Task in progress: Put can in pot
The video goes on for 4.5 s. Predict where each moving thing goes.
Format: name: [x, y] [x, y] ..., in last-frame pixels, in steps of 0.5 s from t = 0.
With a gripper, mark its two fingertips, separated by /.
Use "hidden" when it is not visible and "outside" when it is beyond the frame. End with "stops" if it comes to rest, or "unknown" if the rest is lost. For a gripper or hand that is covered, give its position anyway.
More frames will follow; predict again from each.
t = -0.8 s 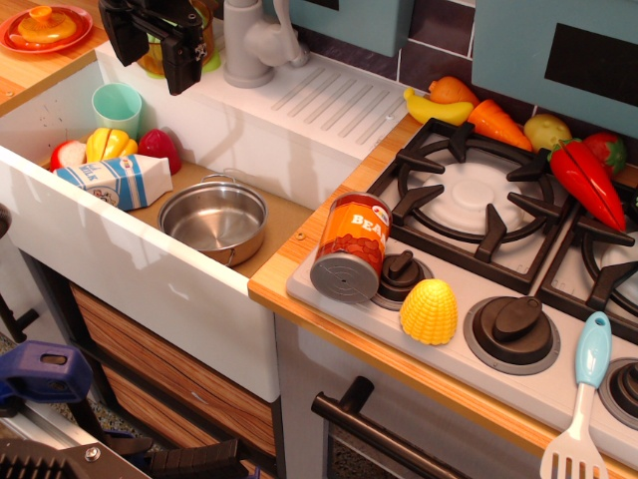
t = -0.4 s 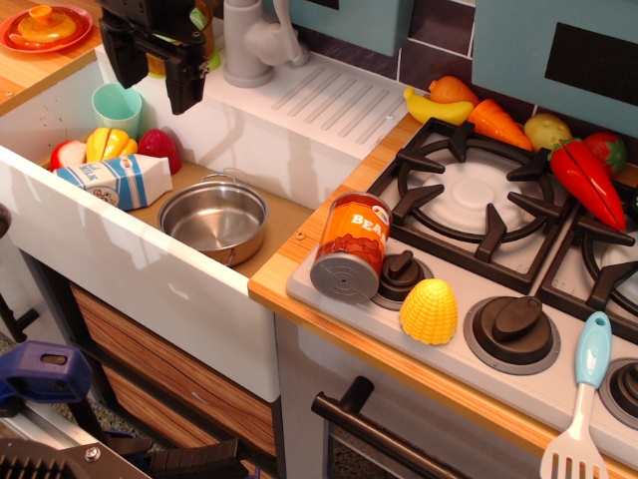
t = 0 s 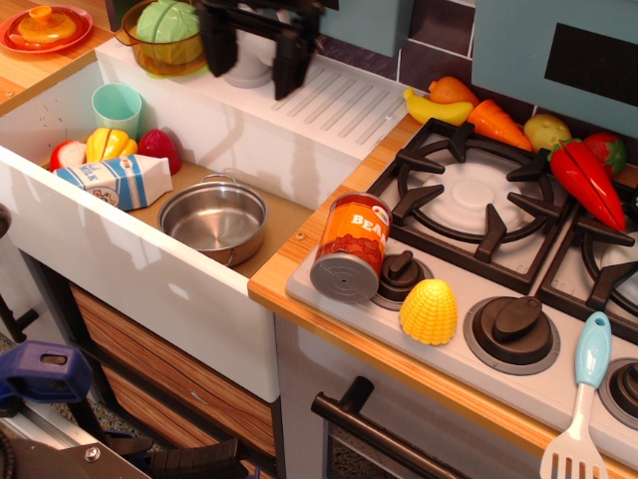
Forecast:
orange beans can: [352, 247] [352, 247] [352, 247] [352, 247] [352, 247] [347, 248] [337, 245] [294, 209] [231, 154] [210, 174]
black robot gripper: [217, 76]/[280, 99] [243, 116]/[314, 133] [268, 156]/[349, 167] [292, 192]/[379, 199] [313, 215]/[394, 221] [315, 236]/[394, 242] [306, 246]/[383, 255] [270, 206]/[337, 223] [215, 142]/[272, 169] [201, 122]/[252, 154]

